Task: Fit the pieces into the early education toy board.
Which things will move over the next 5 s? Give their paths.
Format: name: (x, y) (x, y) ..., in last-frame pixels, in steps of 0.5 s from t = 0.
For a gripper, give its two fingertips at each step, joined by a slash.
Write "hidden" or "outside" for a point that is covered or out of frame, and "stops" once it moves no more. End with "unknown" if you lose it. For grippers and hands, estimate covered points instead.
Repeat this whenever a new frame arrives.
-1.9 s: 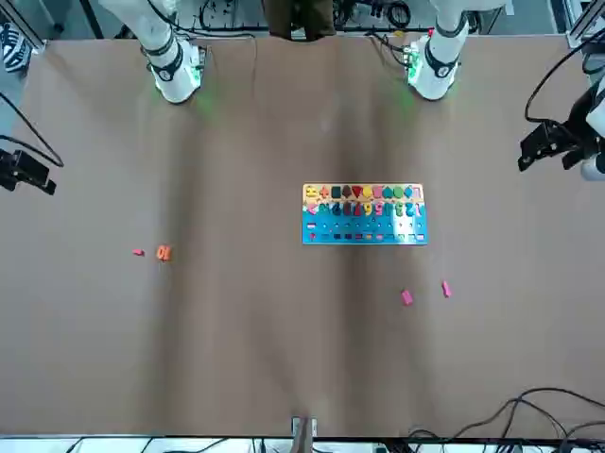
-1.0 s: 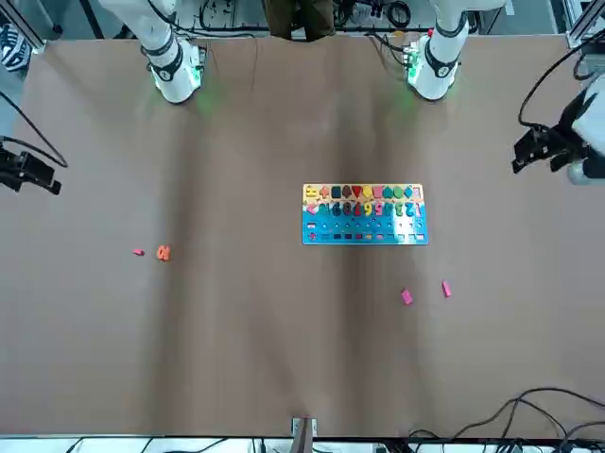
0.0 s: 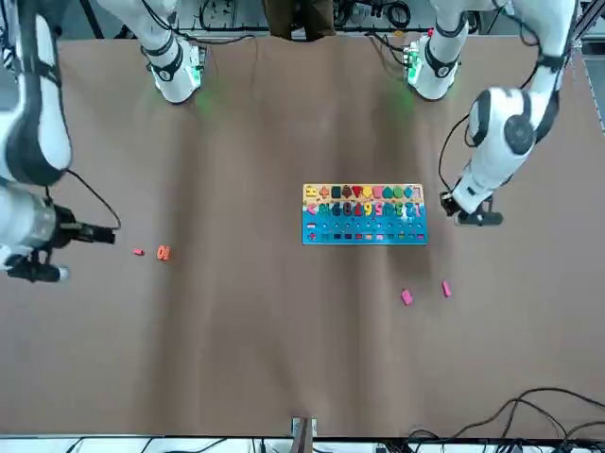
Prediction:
blue number and shape puzzle board: (365, 214) (365, 214) (364, 214) (350, 214) (329, 214) (295, 215) (272, 214) stops
left gripper: (66, 260)/(64, 276) (97, 268)/(93, 284) (120, 277)/(115, 294) (136, 276)/(131, 292) (151, 266)/(146, 281) (161, 254)/(157, 266) (164, 249)/(162, 262) stops
right gripper: (446, 206)/(451, 214) (433, 208)/(437, 217) (424, 210)/(428, 218) (409, 210)/(412, 218) (387, 210)/(389, 218) (353, 208)/(356, 216) (328, 205)/(331, 213) (333, 217)/(337, 225) (380, 262)/(390, 261) (394, 288)/(407, 285) (400, 299)/(414, 295)

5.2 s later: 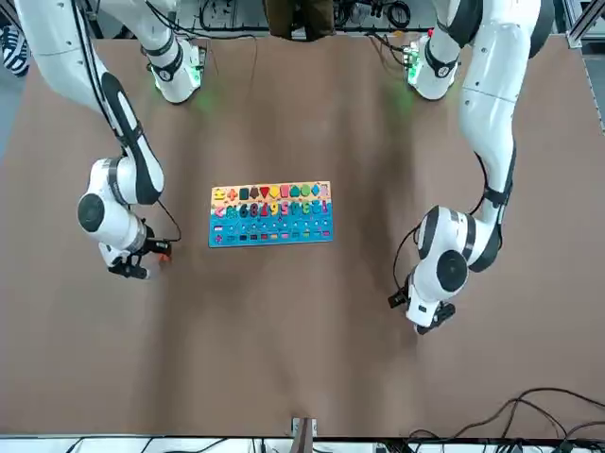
orange number 10 piece: (164, 254) (164, 254) (164, 254) (164, 254) (164, 254) (164, 254) (164, 254) (165, 252) (187, 239) (214, 224) (225, 219)
left gripper: (165, 248)/(162, 260) (165, 248)/(162, 260) (165, 248)/(162, 260) (165, 248)/(162, 260) (165, 248)/(162, 260) (165, 248)/(162, 260) (165, 248)/(162, 260) (167, 246)/(163, 258) (189, 233)/(186, 246) (215, 218)/(213, 231) (226, 212)/(225, 226)
right gripper: (401, 300)/(414, 295) (401, 300)/(414, 295) (402, 300)/(414, 295) (403, 301)/(414, 296) (405, 301)/(414, 297) (405, 301)/(414, 297) (405, 301)/(414, 297) (401, 295)/(410, 291) (372, 257)/(381, 254) (337, 211)/(347, 209) (319, 186)/(328, 185)

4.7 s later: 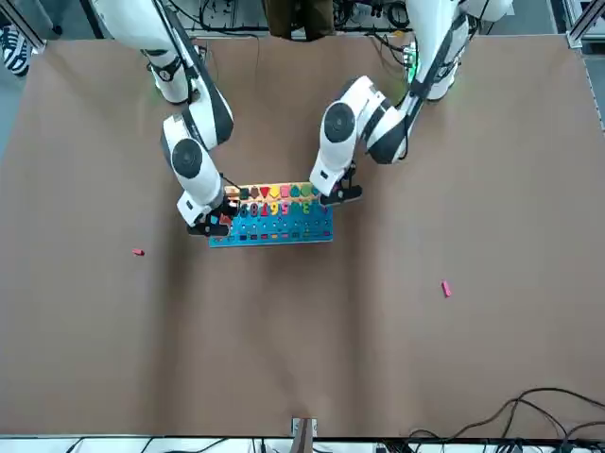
right gripper: (323, 193)/(333, 192) (315, 182)/(325, 181) (315, 183)/(325, 183) (317, 188)/(326, 187) (319, 192)/(328, 191) stops

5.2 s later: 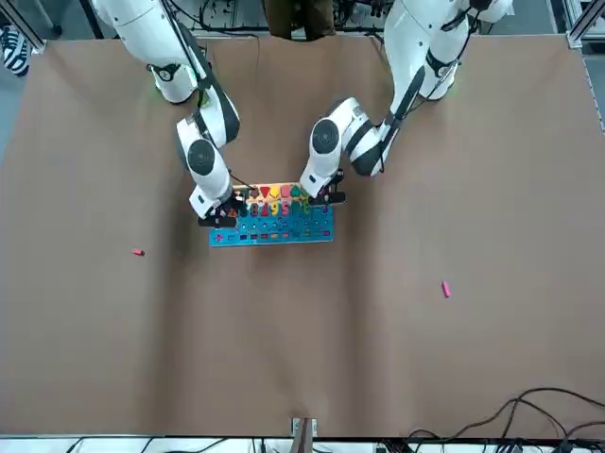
left gripper: (232, 205)/(230, 218) (232, 205)/(230, 218) (231, 205)/(229, 219) (230, 205)/(228, 221) (223, 210)/(221, 226) (189, 232)/(185, 246) (151, 245)/(145, 258) (135, 252)/(130, 262) (139, 248)/(135, 259) stops

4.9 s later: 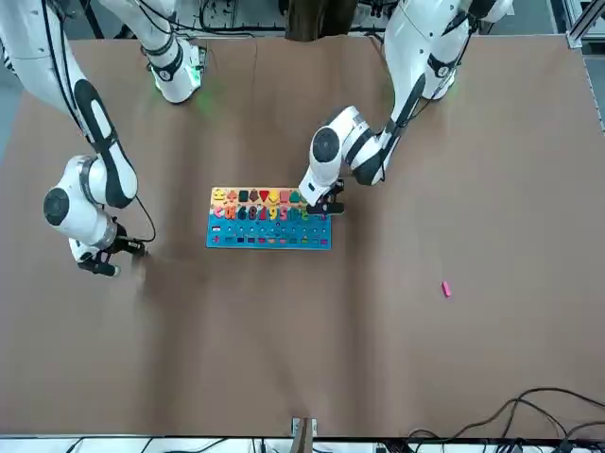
right gripper: (319, 199)/(328, 199) (319, 199)/(329, 199) (320, 199)/(329, 199) (320, 199)/(329, 199) (320, 200)/(329, 200) (320, 201)/(329, 201) (320, 202)/(329, 202) (319, 202)/(330, 202) (318, 201)/(332, 201) (337, 220)/(351, 220) (387, 258)/(400, 256)

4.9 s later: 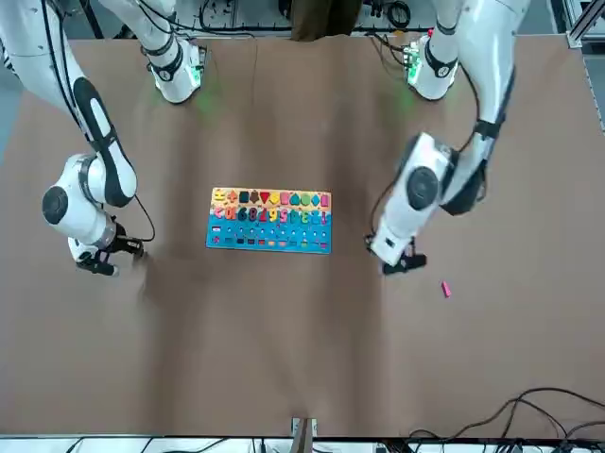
pink number 1 piece: (446, 289) hidden (446, 289) (446, 289) (446, 289) (446, 289) (447, 289) (449, 291) (427, 273) hidden hidden
left gripper: (139, 249)/(137, 255) (140, 249)/(138, 255) (138, 249)/(136, 255) (167, 243)/(164, 249) (195, 237)/(192, 243) (211, 232)/(208, 238) (217, 229)/(215, 235) (219, 226)/(216, 231) stops
right gripper: (377, 252)/(390, 250) (425, 281)/(439, 278) (441, 289)/(455, 285) (441, 290)/(454, 286) (441, 291)/(453, 287) (442, 290)/(450, 288) (443, 290)/(451, 288) (445, 292)/(453, 290) (423, 273)/(431, 272) (370, 232)/(378, 232) (325, 201)/(333, 201)

